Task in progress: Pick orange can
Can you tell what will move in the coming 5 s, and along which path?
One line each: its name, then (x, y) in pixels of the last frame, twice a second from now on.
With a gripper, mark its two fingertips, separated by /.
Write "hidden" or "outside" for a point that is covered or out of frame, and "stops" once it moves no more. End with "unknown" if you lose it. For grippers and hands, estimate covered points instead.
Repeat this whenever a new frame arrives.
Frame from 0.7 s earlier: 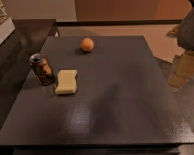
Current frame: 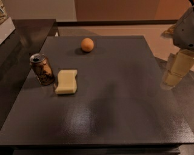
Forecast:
orange soda can: (42, 69) (42, 69) (42, 69) (42, 69) (42, 69) (42, 69) (42, 69) (42, 69) (42, 69) (42, 68) (41, 64)
robot gripper: (166, 88)/(167, 67) (138, 83)/(140, 63) (109, 79)/(112, 60) (85, 78)/(87, 60) (66, 79)/(67, 62) (53, 81)/(54, 64) (46, 82)/(47, 65) (39, 83)/(41, 66) (38, 79)/(40, 66) (37, 73)/(39, 63) (36, 67)/(38, 59)

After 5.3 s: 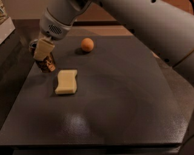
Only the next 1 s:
orange soda can: (42, 56) (45, 42) (48, 27)
robot gripper: (38, 59)/(40, 51) (41, 45)/(43, 37) (45, 30)/(47, 22)

